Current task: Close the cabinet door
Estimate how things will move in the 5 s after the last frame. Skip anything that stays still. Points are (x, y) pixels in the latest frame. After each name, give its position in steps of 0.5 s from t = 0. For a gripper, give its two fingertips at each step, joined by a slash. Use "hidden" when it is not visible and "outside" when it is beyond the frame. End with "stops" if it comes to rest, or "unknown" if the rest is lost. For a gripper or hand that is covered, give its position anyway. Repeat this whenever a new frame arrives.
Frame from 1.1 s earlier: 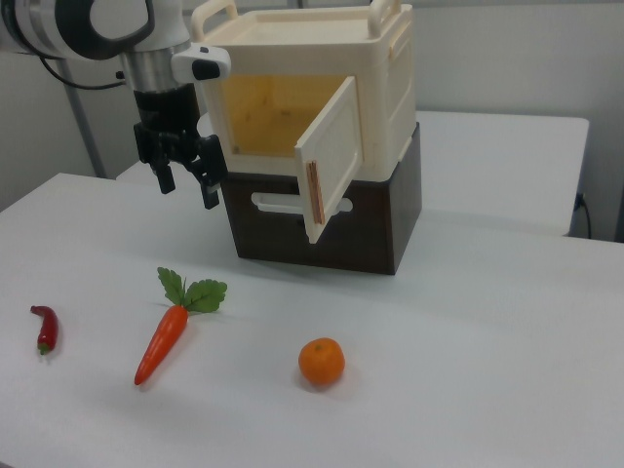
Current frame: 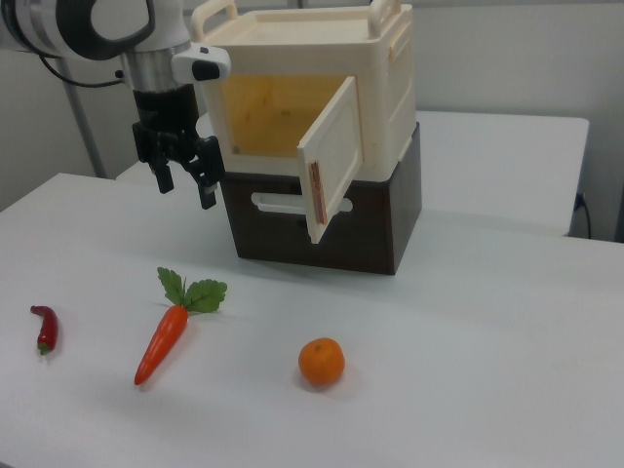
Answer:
cream cabinet door with orange handle: (331, 156) (331, 156) (331, 156) (331, 156) (332, 156) (333, 156) (320, 154) (304, 146) (297, 136) (291, 125) (290, 119)
black robot gripper: (167, 190)/(209, 206) (193, 209)/(220, 217) (220, 229)/(231, 229) (256, 232)/(260, 229) (302, 222)/(306, 218) (348, 212)/(352, 208) (347, 200)/(352, 197) (310, 183)/(314, 181) (280, 164)/(285, 163) (251, 144)/(256, 145) (245, 134)/(250, 135)

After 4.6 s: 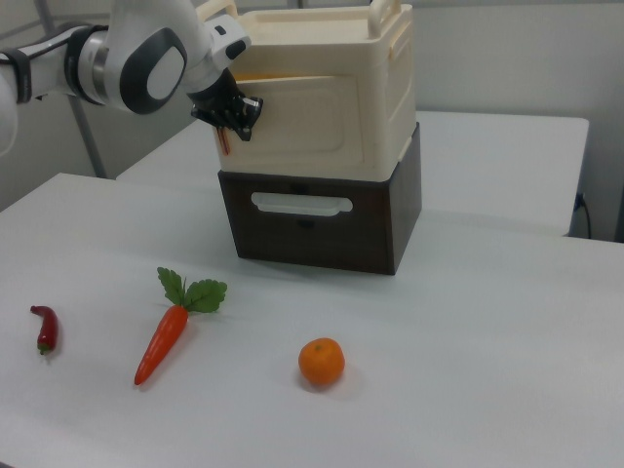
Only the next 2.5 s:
black robot gripper: (243, 138)/(248, 139) (246, 132)/(251, 133) (236, 140)/(240, 141) (216, 156)/(229, 161) (194, 174)/(219, 184) (172, 192)/(208, 208)

